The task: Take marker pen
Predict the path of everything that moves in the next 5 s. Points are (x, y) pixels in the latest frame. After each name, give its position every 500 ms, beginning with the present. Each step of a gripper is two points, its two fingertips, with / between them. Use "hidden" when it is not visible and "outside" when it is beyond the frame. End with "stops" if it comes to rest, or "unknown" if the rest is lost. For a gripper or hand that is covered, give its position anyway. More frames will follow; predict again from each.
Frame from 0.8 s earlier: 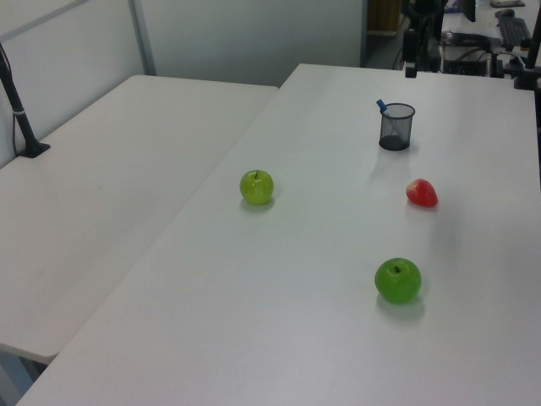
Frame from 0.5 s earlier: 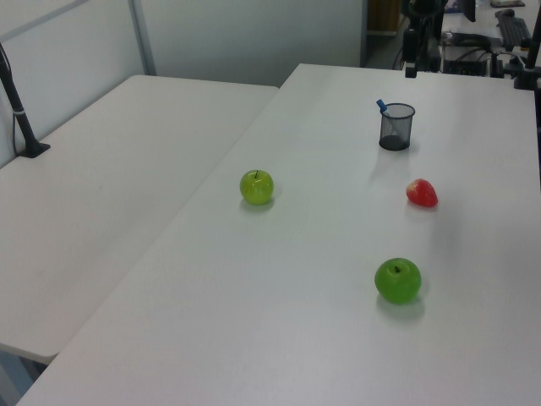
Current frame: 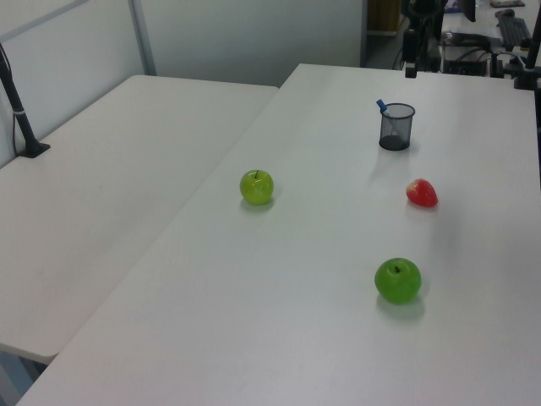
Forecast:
blue and white marker pen: (392, 123) (392, 123) (392, 123) (392, 123) (392, 123) (392, 123) (393, 122) (393, 117) (393, 98) (394, 68) (382, 74)
gripper: (420, 59)/(410, 77) (423, 53)/(412, 71) (418, 58)/(409, 75) (400, 80)/(391, 97) (386, 96)/(379, 110) (382, 102)/(379, 109) (381, 104)/(379, 108) (380, 102)/(378, 105) (382, 85)/(380, 88) (382, 45)/(380, 48) (373, 51)/(371, 54)

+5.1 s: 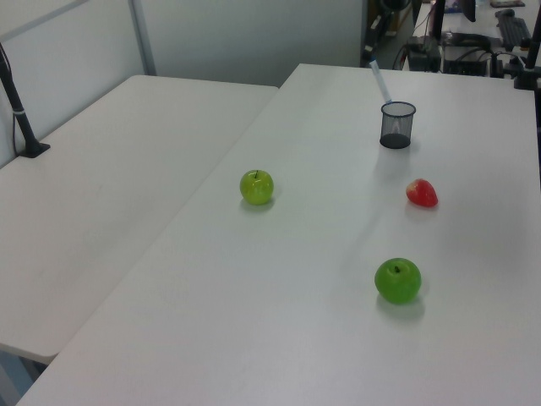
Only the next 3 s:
blue and white marker pen: (379, 78) (360, 113) (363, 170) (371, 208) (367, 225) (367, 227) (369, 222)
gripper: (366, 59)/(363, 61) (346, 90)/(343, 93) (347, 154)/(344, 157) (349, 195)/(348, 199) (353, 190)/(345, 205) (354, 177)/(345, 196) (375, 107)/(366, 126)

